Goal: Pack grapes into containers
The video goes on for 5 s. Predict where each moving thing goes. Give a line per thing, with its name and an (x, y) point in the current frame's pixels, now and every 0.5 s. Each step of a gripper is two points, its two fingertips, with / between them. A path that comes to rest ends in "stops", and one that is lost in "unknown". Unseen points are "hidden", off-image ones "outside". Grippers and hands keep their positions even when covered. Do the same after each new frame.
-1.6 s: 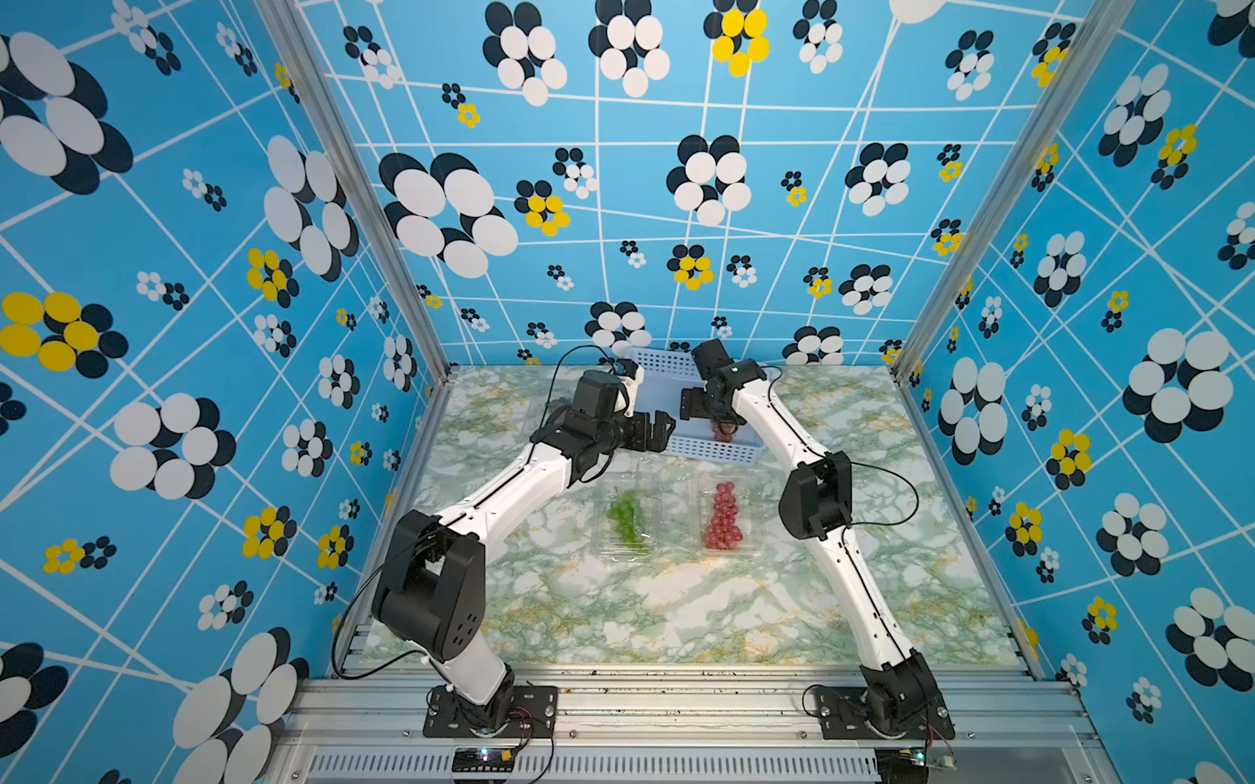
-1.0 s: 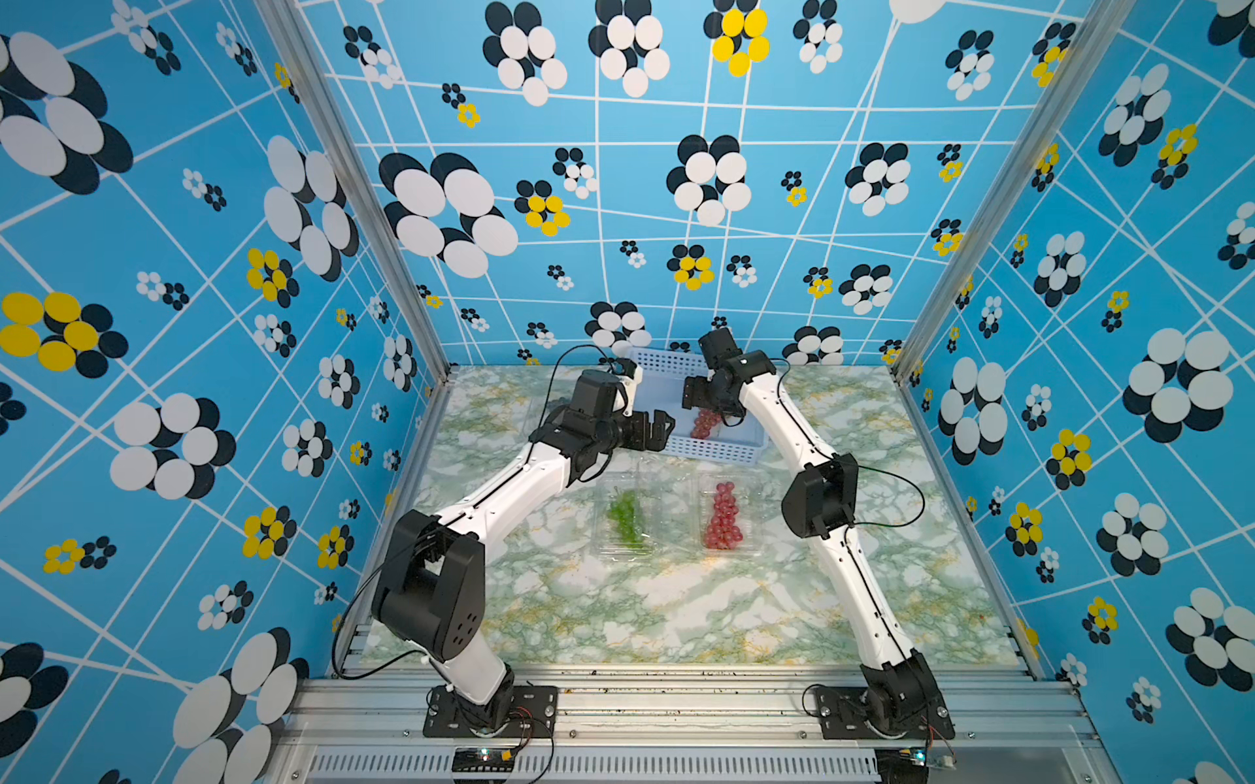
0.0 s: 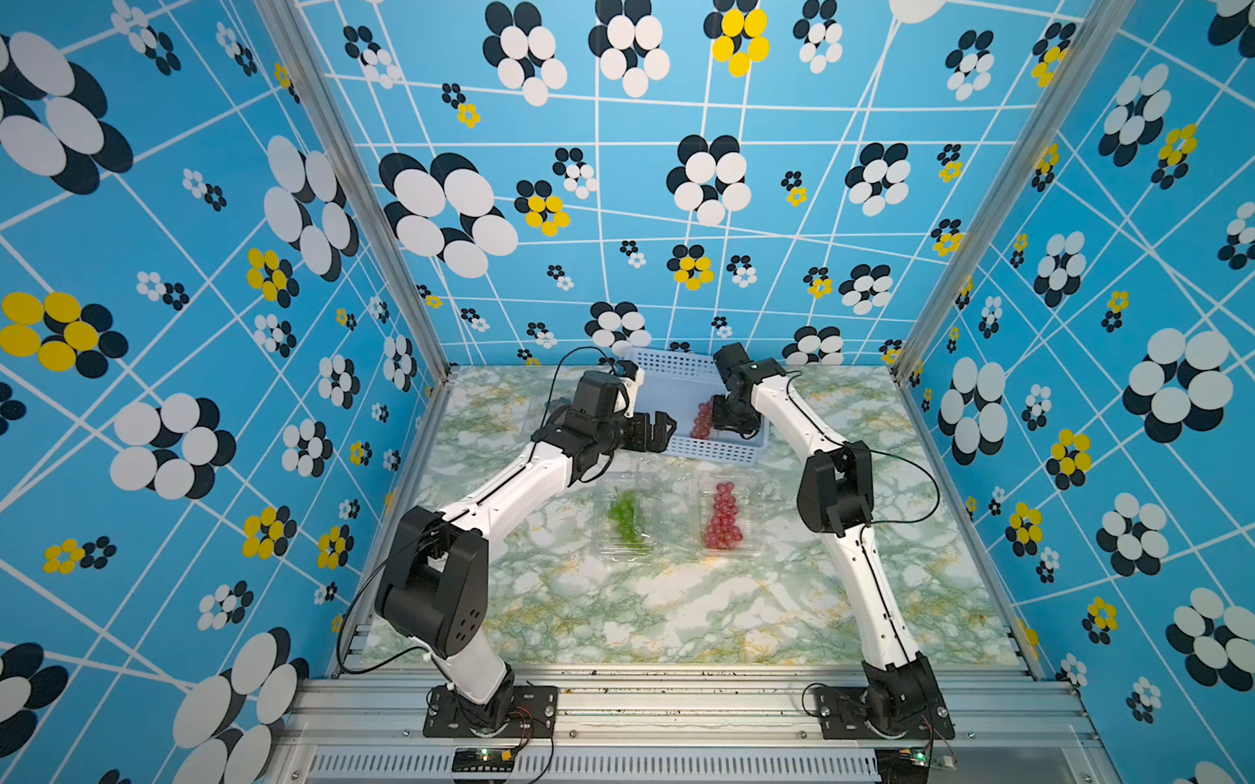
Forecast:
robot's right gripper: (721, 427)/(736, 429) (718, 425)/(730, 427) (721, 429)/(727, 430) (724, 431)/(724, 431) (725, 407)/(726, 407) (728, 399)/(730, 399) (719, 420)/(733, 422) (716, 430)/(730, 432) (718, 429)/(724, 430) (720, 427)/(721, 427) (724, 399)/(724, 399)

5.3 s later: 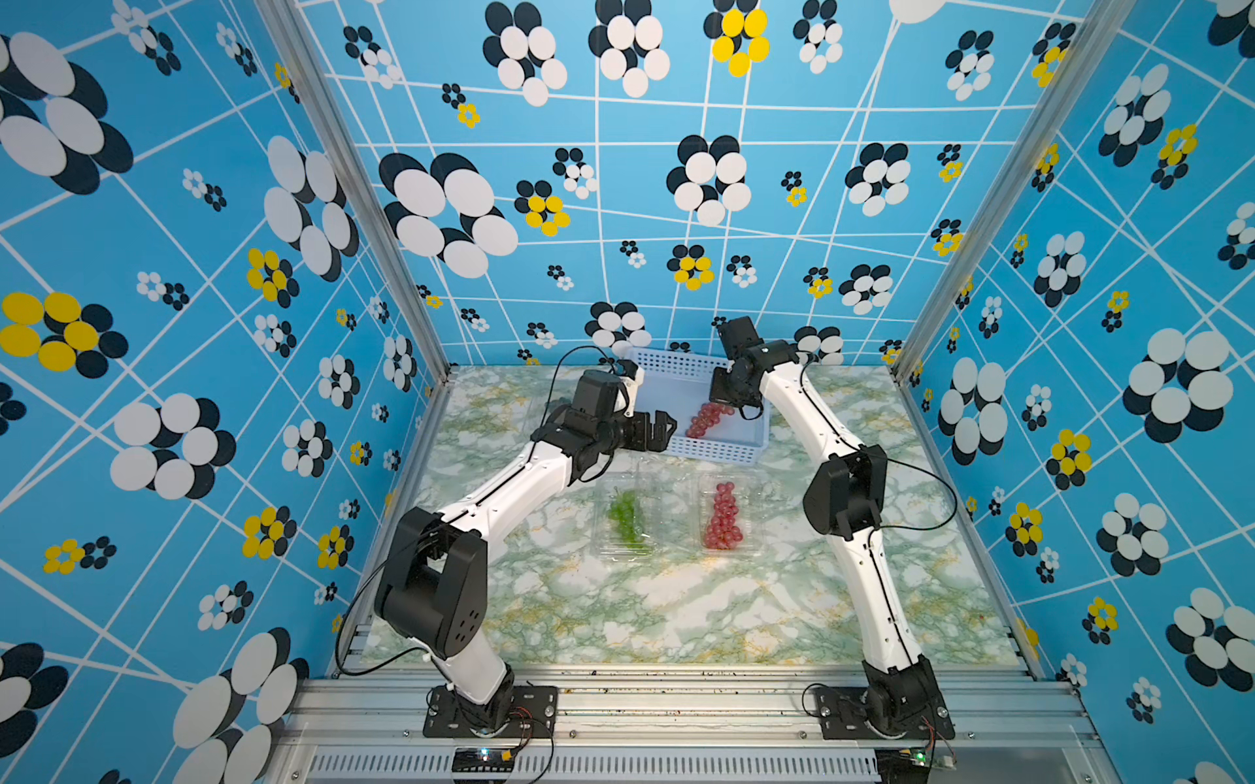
red grape bunch: (708, 417) (722, 408) (733, 416) (764, 473) (760, 476) (753, 485) (746, 506) (746, 512) (746, 519) stops
robot's left gripper: (635, 417)/(675, 423) (630, 414)/(671, 419) (624, 439)/(667, 446) (631, 462)/(675, 474) (634, 471)/(679, 483) (631, 469)/(676, 482) (627, 470)/(673, 484) stops
robot's right gripper: (725, 398)/(726, 398) (732, 375)/(733, 375) (746, 383)/(747, 383) (765, 465)/(766, 465) (775, 469)/(776, 469) (762, 460)/(764, 459) (762, 490)/(764, 490) (746, 496)/(747, 496) (753, 492)/(754, 491) (736, 503)/(737, 502) (733, 482)/(734, 482)

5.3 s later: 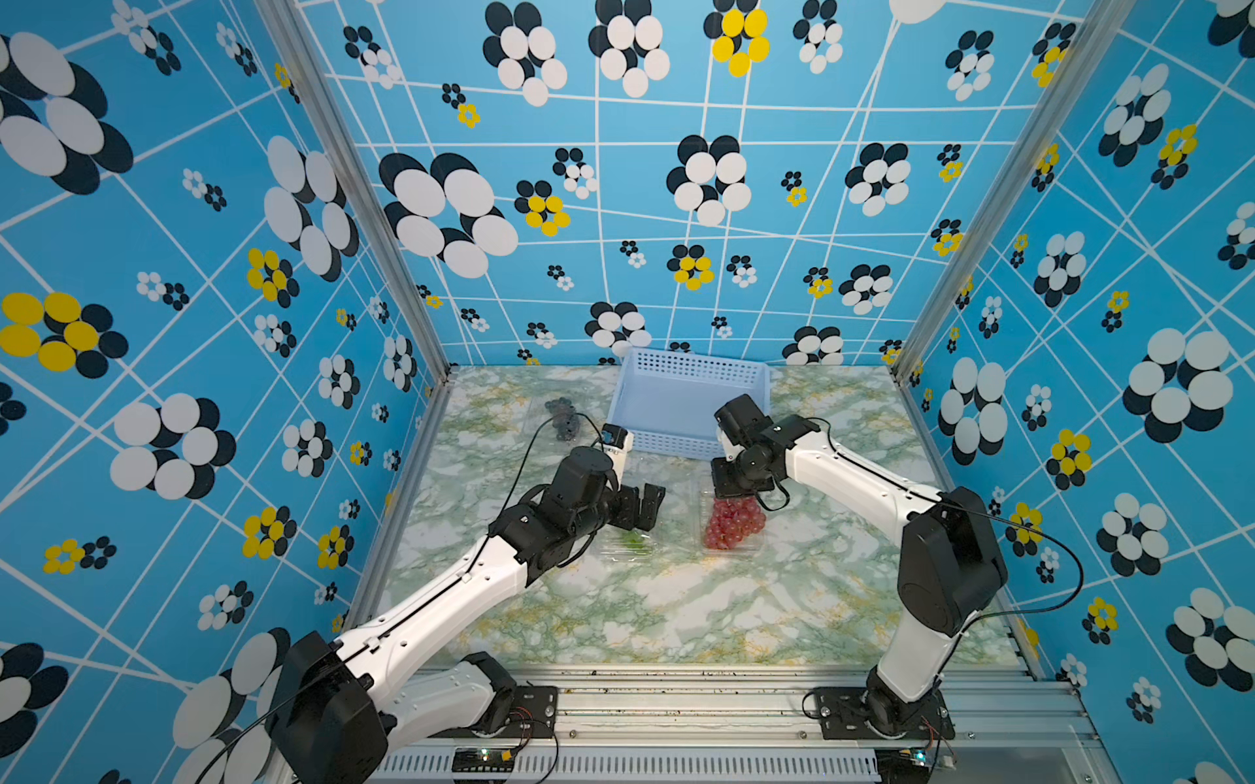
robot's right gripper: (723, 490)/(724, 490) (720, 504)/(721, 504) (715, 487)/(722, 486) (714, 489)/(735, 487) (716, 487)/(749, 484) (715, 520)/(753, 520) (702, 523)/(740, 523) (720, 490)/(762, 489) (702, 472)/(747, 474) (693, 447)/(735, 452) (699, 451)/(741, 456)

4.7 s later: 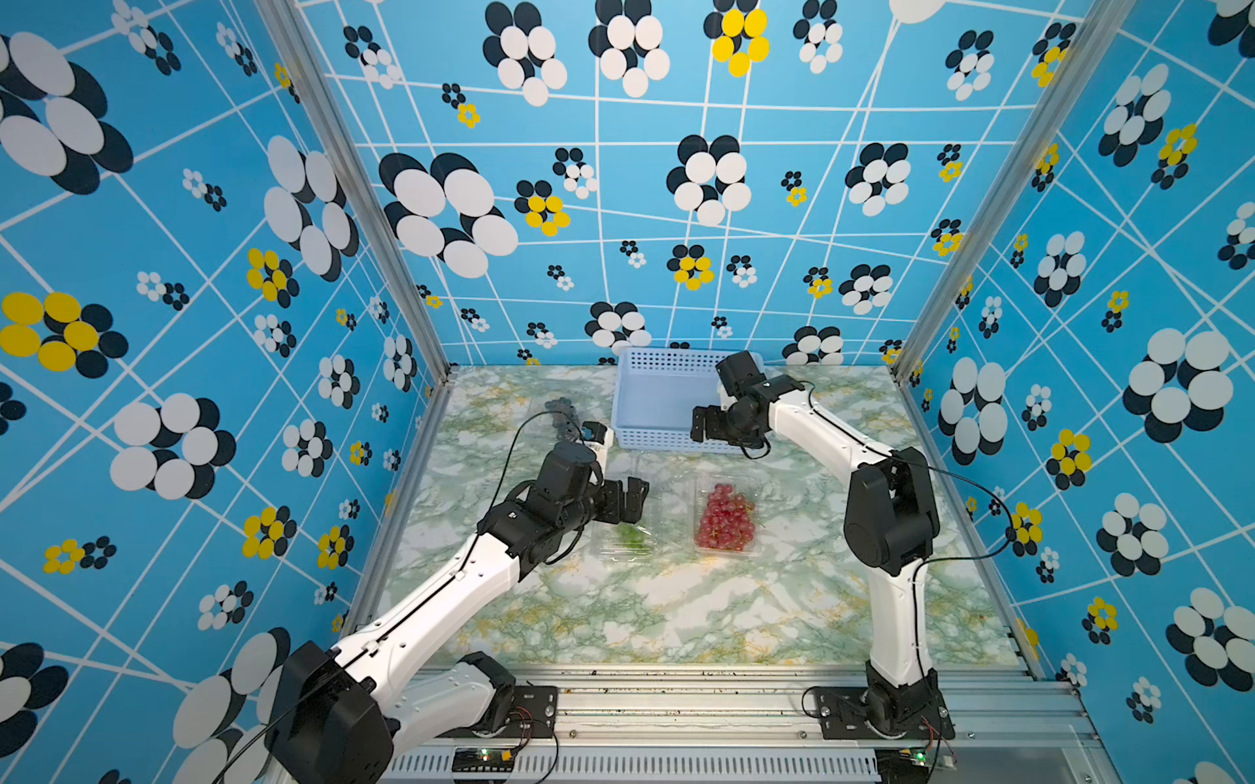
robot's right gripper: (692, 435)/(734, 440) (709, 472)/(753, 478) (705, 514)/(749, 516) (690, 514)/(734, 517) (691, 504)/(736, 507) (702, 497)/(748, 499) (699, 515)/(745, 519) (700, 511)/(746, 515) (697, 509)/(742, 514) (695, 517)/(739, 522) (698, 507)/(743, 511)

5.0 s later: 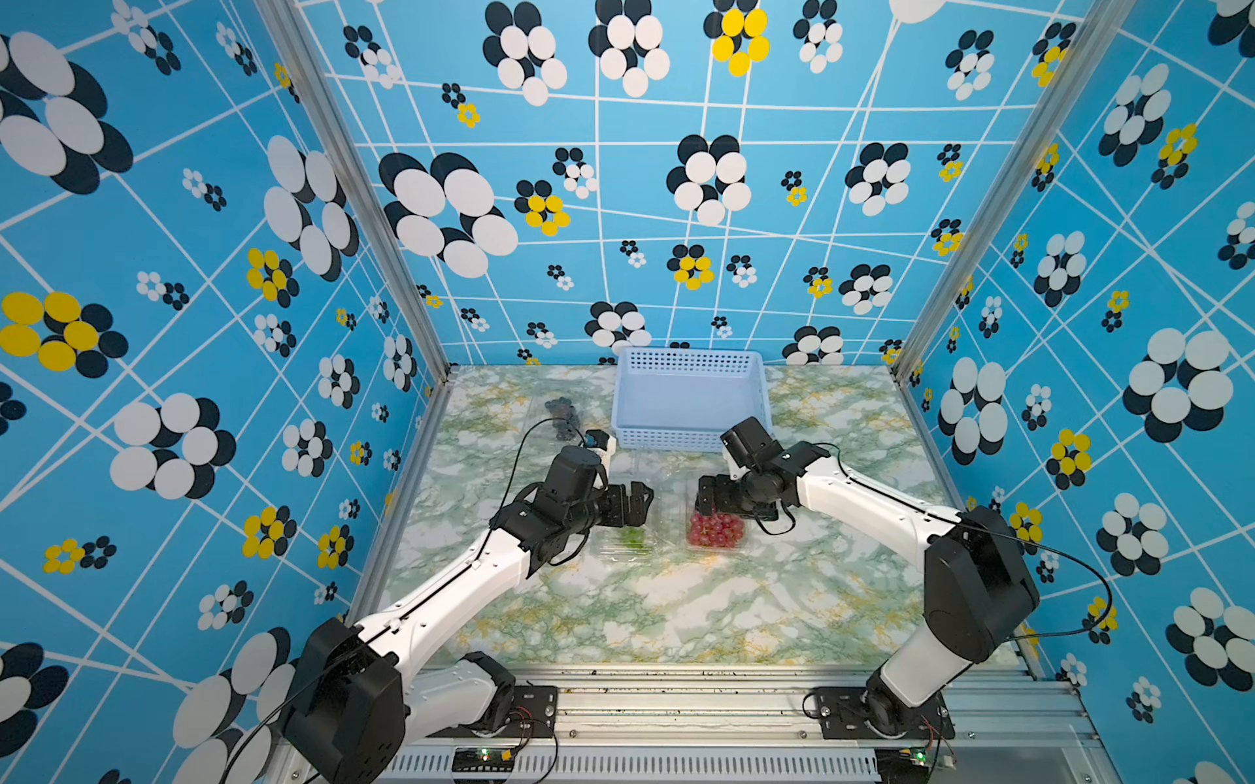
red grape bunch: (720, 523) (720, 522) (720, 521) (713, 519) (706, 517) (705, 517) (704, 517) (704, 517) (688, 517) (656, 514) (650, 513)
clear clamshell with red grapes: (714, 512) (714, 512) (714, 512) (707, 511) (700, 510) (700, 510) (700, 511) (700, 512) (683, 512) (652, 510) (646, 510)
clear clamshell with green grapes: (627, 517) (627, 517) (627, 517) (627, 517) (627, 517) (627, 517) (627, 517) (626, 517) (615, 521) (588, 526) (582, 527)
robot's left gripper: (610, 489)/(653, 492) (617, 493)/(659, 496) (627, 498)/(668, 502) (635, 497)/(676, 501) (673, 484)/(714, 492) (692, 486)/(730, 485) (689, 486)/(728, 482) (682, 489)/(720, 484) (653, 485)/(691, 477) (628, 480)/(667, 472) (636, 484)/(673, 472)
robot's right gripper: (698, 507)/(743, 511) (725, 507)/(771, 514) (706, 508)/(746, 520) (689, 493)/(728, 505) (725, 480)/(763, 496) (744, 492)/(781, 510) (732, 497)/(763, 515) (718, 508)/(743, 522) (696, 505)/(716, 514) (652, 495)/(673, 503) (663, 495)/(686, 504)

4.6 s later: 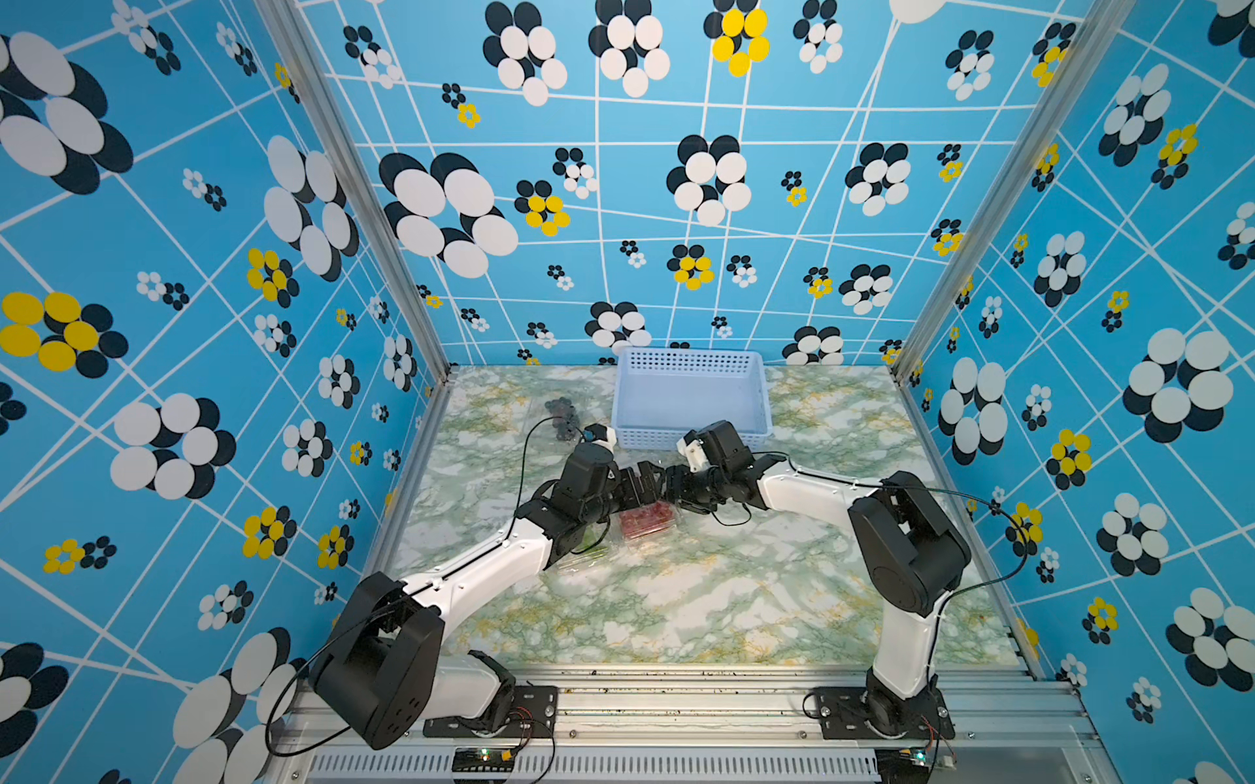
robot's left gripper: (626, 481)/(664, 472) (636, 485)/(673, 472) (639, 484)/(676, 472) (641, 485)/(678, 473) (640, 484)/(678, 472) (640, 484)/(677, 472) (639, 485)/(676, 473) (638, 486)/(675, 474) (637, 486)/(675, 474) (617, 474)/(655, 461) (581, 487)/(619, 472)
robot's right gripper: (649, 494)/(671, 502) (669, 496)/(692, 505) (690, 518)/(709, 526) (685, 513)/(697, 519) (682, 514)/(690, 519) (677, 517)/(684, 521) (673, 517)/(677, 520) (670, 517)/(673, 519) (668, 518)/(670, 519) (677, 505)/(690, 513) (663, 479)/(689, 491)

